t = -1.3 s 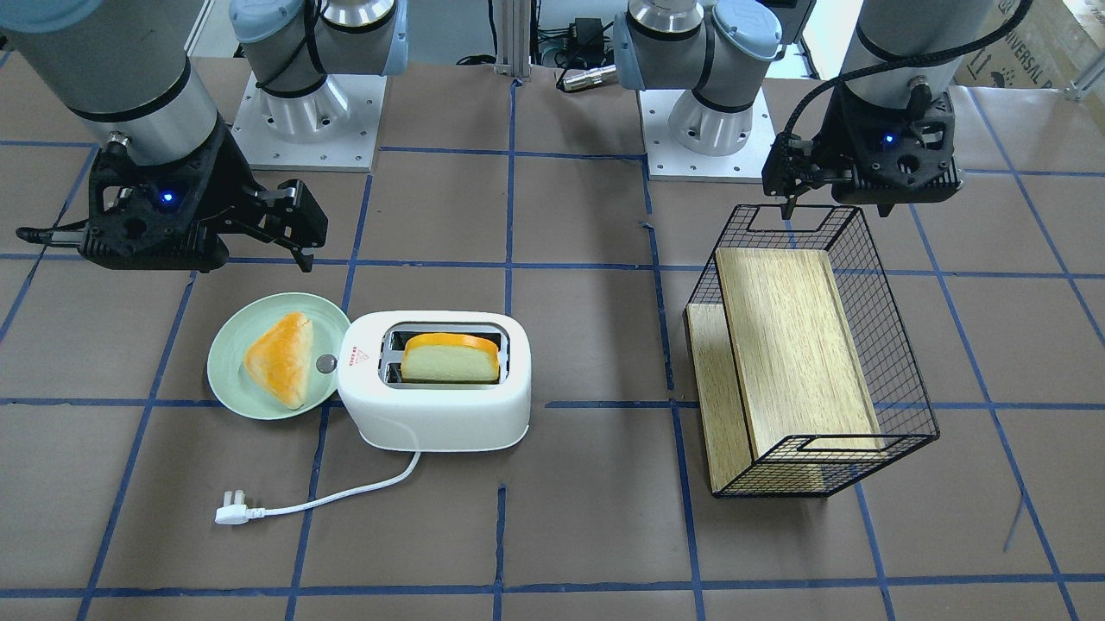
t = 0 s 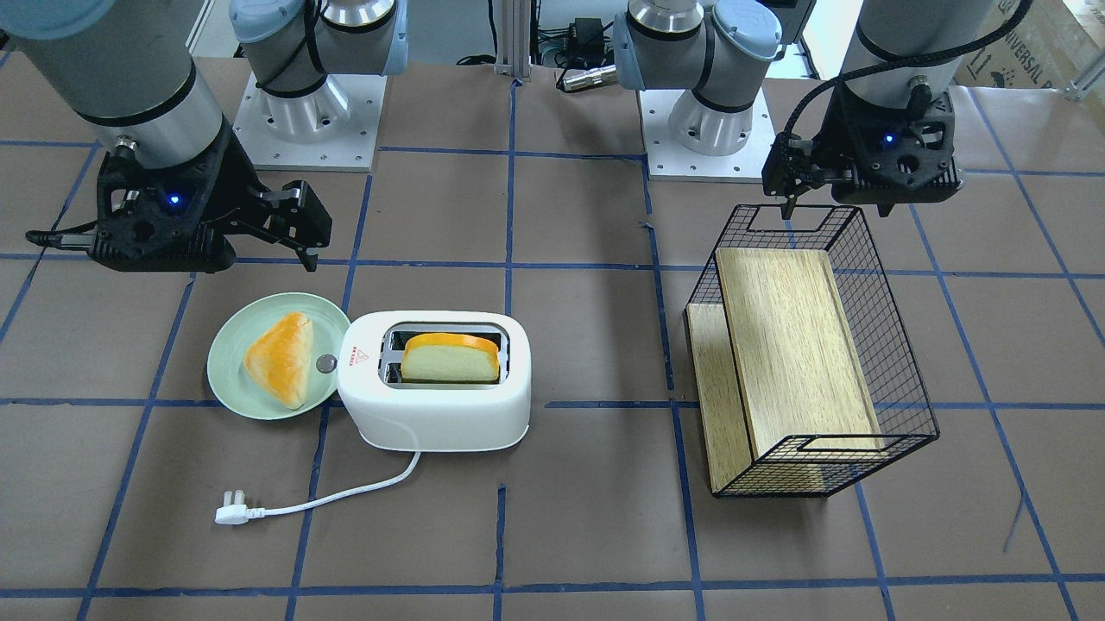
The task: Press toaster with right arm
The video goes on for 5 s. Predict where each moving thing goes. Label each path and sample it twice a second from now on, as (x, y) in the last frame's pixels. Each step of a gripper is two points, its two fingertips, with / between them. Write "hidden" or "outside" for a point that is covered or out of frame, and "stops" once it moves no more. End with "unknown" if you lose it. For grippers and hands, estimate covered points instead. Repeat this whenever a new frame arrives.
left gripper: (311, 271)/(314, 267) (311, 272)/(314, 269) (311, 273)/(314, 270) (310, 275)/(314, 271) (308, 277)/(311, 274) (303, 293)/(307, 289) (297, 312)/(303, 308) (292, 330)/(298, 327) (300, 345)/(306, 342) (313, 358)/(319, 355) (321, 367)/(327, 363)

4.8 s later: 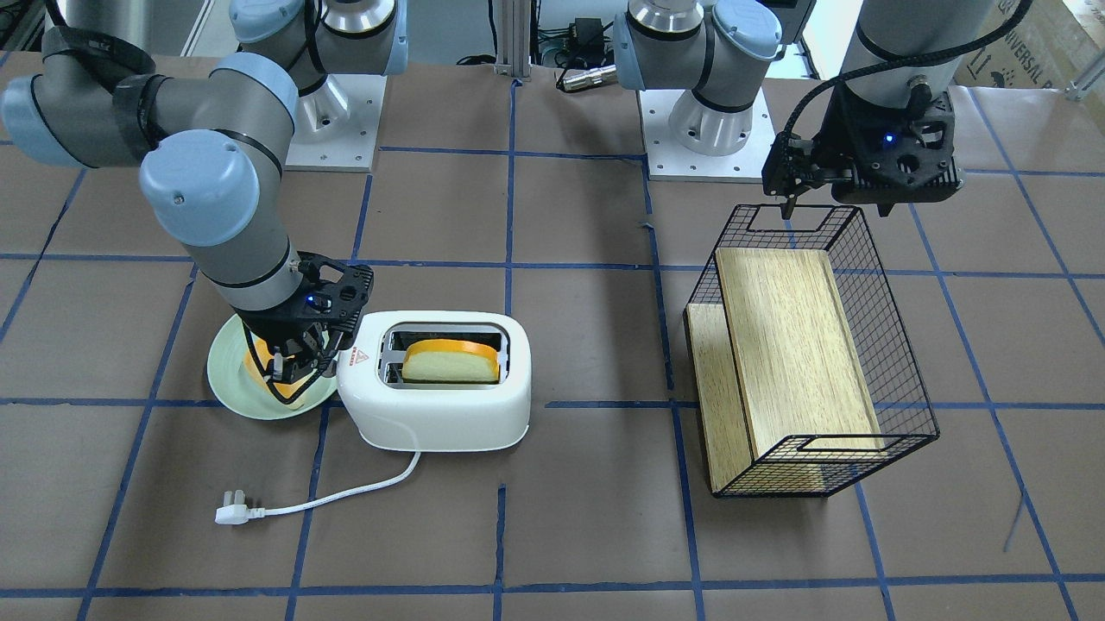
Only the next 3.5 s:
left gripper: (321, 366)/(326, 362) (322, 368)/(327, 365) (323, 371)/(328, 368) (324, 375)/(329, 371) (325, 379)/(330, 376) (325, 378)/(330, 375) (307, 354)/(313, 350) (283, 330)/(290, 324)

